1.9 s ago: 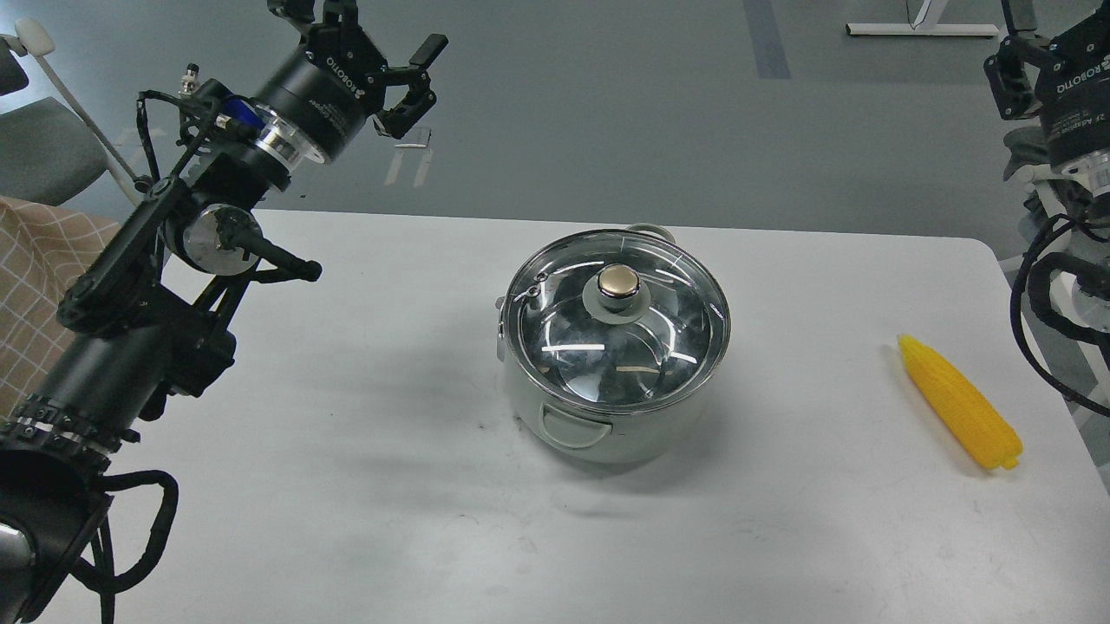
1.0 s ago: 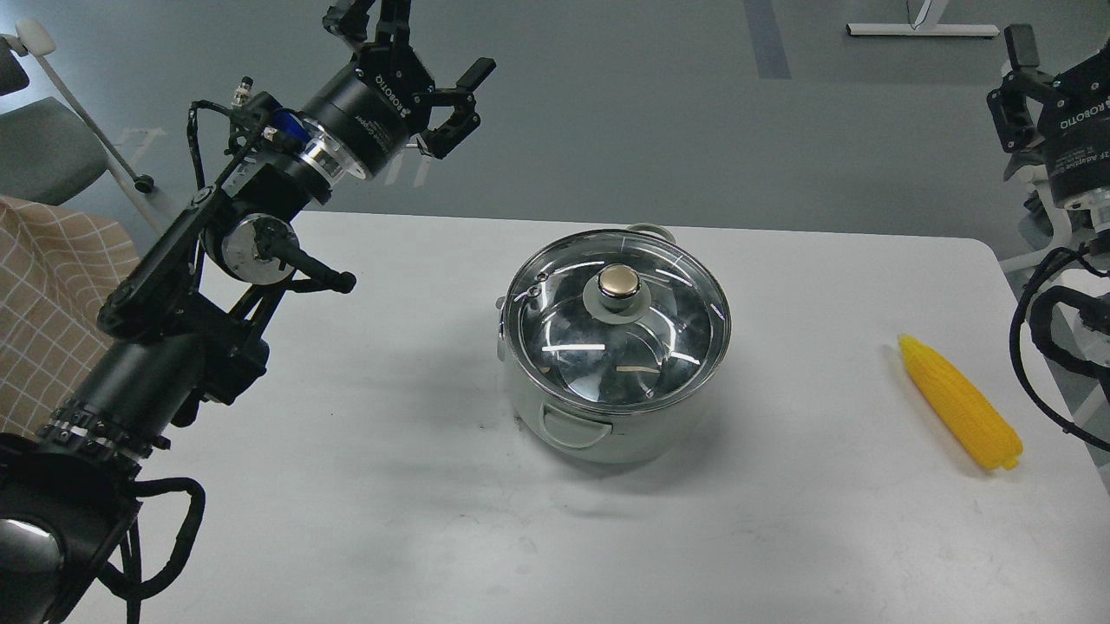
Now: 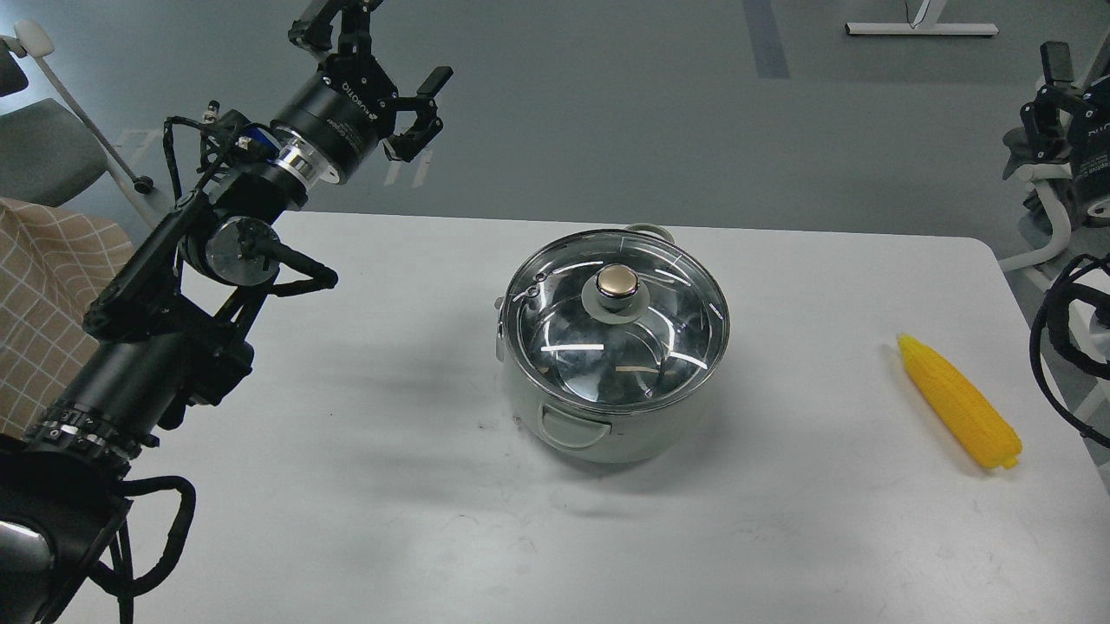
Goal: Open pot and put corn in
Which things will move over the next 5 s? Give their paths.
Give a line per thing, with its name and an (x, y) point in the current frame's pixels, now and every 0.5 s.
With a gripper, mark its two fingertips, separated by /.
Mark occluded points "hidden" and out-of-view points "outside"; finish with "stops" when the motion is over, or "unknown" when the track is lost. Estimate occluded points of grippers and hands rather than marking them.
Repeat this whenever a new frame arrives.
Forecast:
glass lid with brass knob: (617, 319) (617, 319) (617, 319) (617, 319) (617, 319) (617, 319) (617, 319) (617, 319) (617, 319) (528, 249) (433, 186)
robot's left gripper: outside/(445, 67) outside/(421, 64) (374, 1)/(431, 77) outside/(468, 44) (594, 21)/(554, 46) (683, 240)/(637, 167) (697, 289)/(654, 229) (667, 301)/(624, 248) (642, 297)/(624, 276) (646, 257)/(644, 255) (461, 149)/(459, 146)
robot's right gripper: outside/(1045, 49) outside/(1014, 59) outside/(990, 70) (1072, 23)/(985, 92) (1082, 28)/(995, 96) (1090, 39)/(1005, 106) (1084, 63)/(1002, 128) (1095, 72)/(1012, 135) (1106, 70)/(1019, 133) stops

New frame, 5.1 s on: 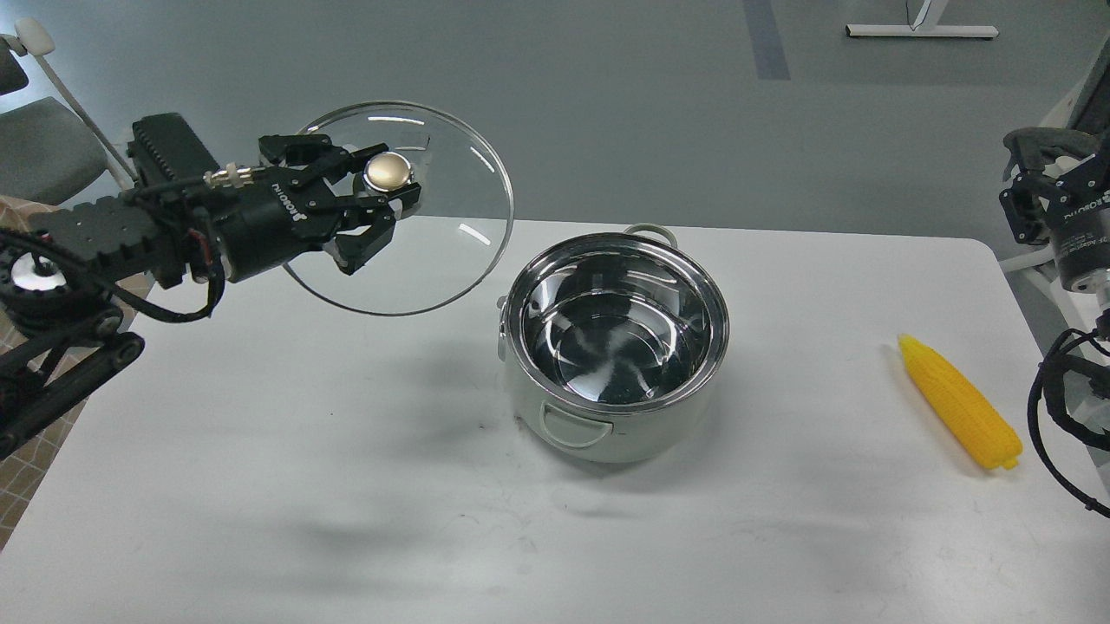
glass lid with brass knob: (395, 208) (312, 326) (284, 371) (289, 385) (298, 392) stops
robot's left gripper: (417, 170)/(414, 167) (317, 296)/(313, 293) (288, 342)/(282, 339) (302, 364)/(273, 350) (316, 378)/(267, 352) (320, 309)/(263, 282) (278, 67)/(264, 104) (272, 22)/(317, 89) (278, 15)/(329, 85) (264, 9)/(320, 80) (264, 10)/(321, 82)
robot's right gripper: (1108, 74)/(1021, 136) (1104, 93)/(1018, 153) (1102, 98)/(1016, 158) (1103, 104)/(1017, 163) (1102, 109)/(1017, 168) outside/(1045, 155) (1043, 183)/(1074, 213) (1021, 374)/(1091, 370) (961, 407)/(1024, 403) (927, 399)/(984, 390) (939, 410)/(944, 409)

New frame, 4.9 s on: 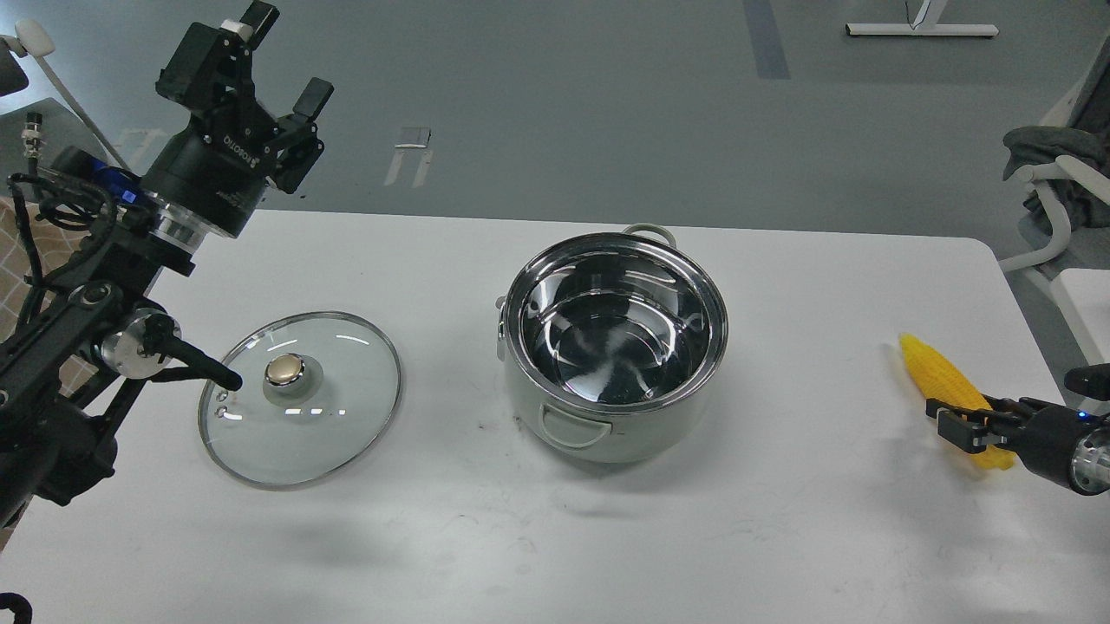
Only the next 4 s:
yellow corn cob: (957, 402) (933, 321) (807, 172) (632, 258) (623, 301) (628, 317) (617, 345) stops
robot's left gripper: (264, 10)/(321, 82) (264, 11)/(321, 82) (273, 22)/(328, 92) (276, 28)/(331, 97) (284, 37)/(341, 104) (289, 39)/(345, 106) (283, 44)/(341, 111) (262, 39)/(321, 106) (289, 41)/(336, 111)
robot's right gripper: (938, 409)/(948, 408) (914, 360)/(918, 359) (810, 191)/(815, 188) (631, 280)/(636, 274) (622, 324)/(629, 315) (624, 351)/(645, 323) (625, 359)/(660, 311) (647, 151)/(696, 132) outside/(823, 10)

